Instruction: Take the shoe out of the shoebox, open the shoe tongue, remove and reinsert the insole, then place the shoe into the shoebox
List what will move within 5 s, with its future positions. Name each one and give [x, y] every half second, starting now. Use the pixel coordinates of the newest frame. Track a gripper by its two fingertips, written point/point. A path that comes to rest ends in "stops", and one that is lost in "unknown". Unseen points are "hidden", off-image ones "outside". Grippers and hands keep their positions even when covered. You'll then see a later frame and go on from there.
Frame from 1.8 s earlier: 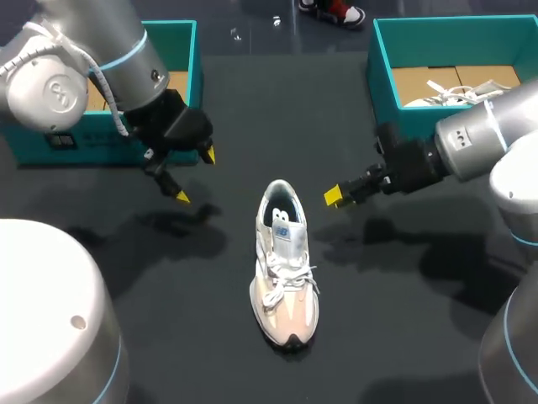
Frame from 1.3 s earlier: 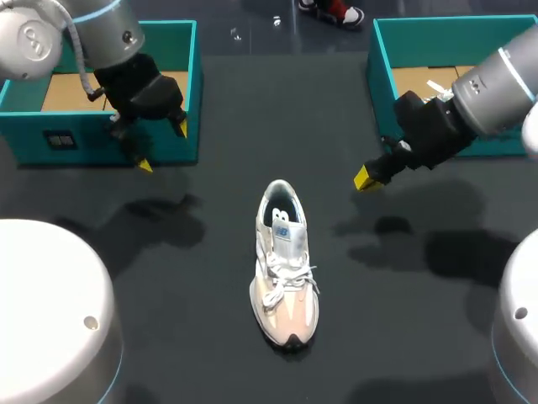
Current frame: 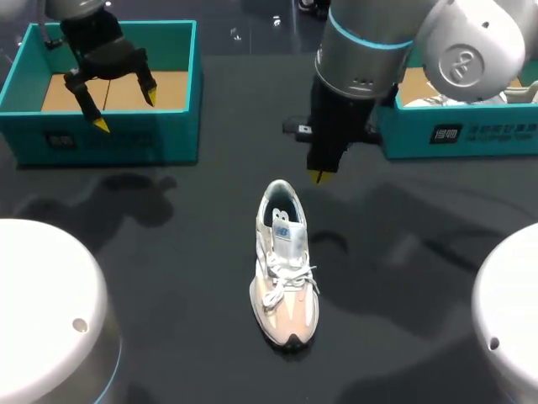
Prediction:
robot's right gripper: [313, 180]/[313, 180] [302, 193]/[302, 193] [293, 192]/[293, 192] [281, 206]/[281, 206] [289, 214]/[289, 214] [296, 228]/[296, 228] [286, 222]/[286, 222] [287, 231]/[287, 231] [284, 229]/[285, 229] [282, 233]/[290, 233] [263, 237]/[297, 236]

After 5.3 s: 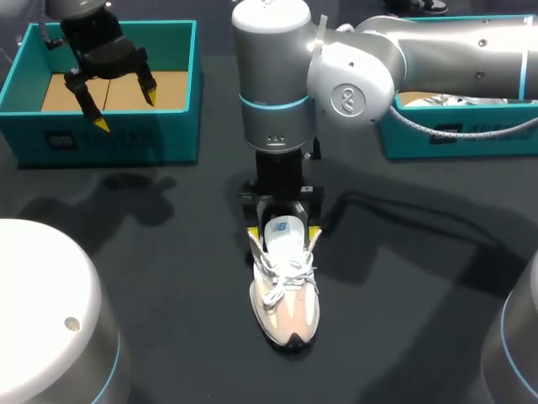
robot's right gripper: [259, 239]/[305, 238] [262, 238]/[309, 237] [263, 236]/[309, 232] [263, 236]/[308, 227] [258, 235]/[302, 226] [263, 237]/[304, 230] [266, 241]/[305, 235] [273, 254]/[299, 251] [277, 256]/[292, 254] [281, 240]/[294, 237] [283, 232]/[296, 228]

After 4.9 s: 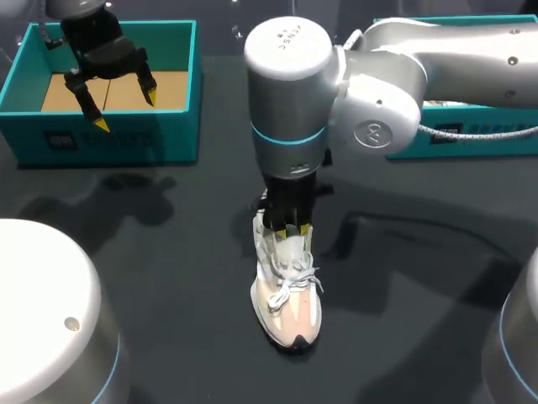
white and peach sneaker: [286, 267] [286, 267] [286, 267] [286, 267] [286, 267] [286, 267] [286, 267] [286, 267] [281, 266] [303, 238] [337, 204]
robot's right gripper: [283, 236]/[296, 233] [279, 210]/[299, 196] [273, 213]/[293, 175] [274, 203]/[272, 161] [274, 203]/[270, 165] [270, 213]/[266, 175] [273, 219]/[271, 185] [274, 213]/[273, 194] [273, 206]/[273, 199] [296, 177]/[295, 170] [317, 148]/[317, 140]

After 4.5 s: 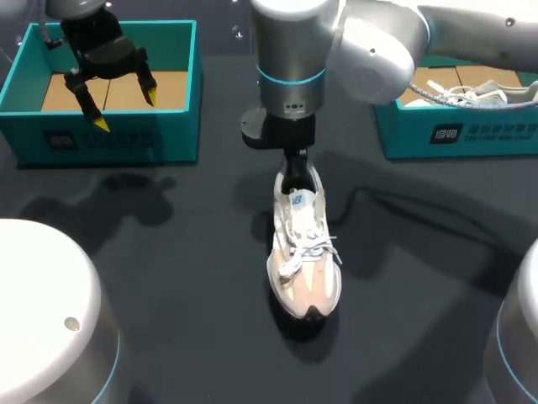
white and peach sneaker: [303, 238] [337, 204] [371, 169] [422, 119] [496, 65] [536, 31] [536, 30] [536, 29] [525, 23] [504, 14] [491, 16]
robot's right gripper: [296, 177]/[295, 170] [317, 148]/[317, 140] [335, 130]/[335, 123] [403, 63]/[402, 55] [478, 14]/[476, 7] outside outside outside outside outside outside

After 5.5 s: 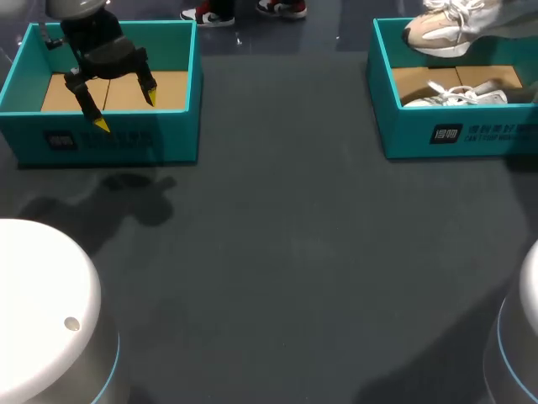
white and peach sneaker: [482, 18] [471, 27] [466, 33] [461, 40] [459, 47] [456, 58] [454, 62] [452, 67] stops
robot's right gripper: outside [536, 16]/outside [531, 26]/outside [524, 33]/[532, 31] [519, 38]/[527, 36] [515, 51]/[523, 50] [511, 60]/[519, 58] [504, 65]/[511, 64] [499, 68]/[511, 66] [489, 64]/[517, 59] [483, 41]/[522, 36]

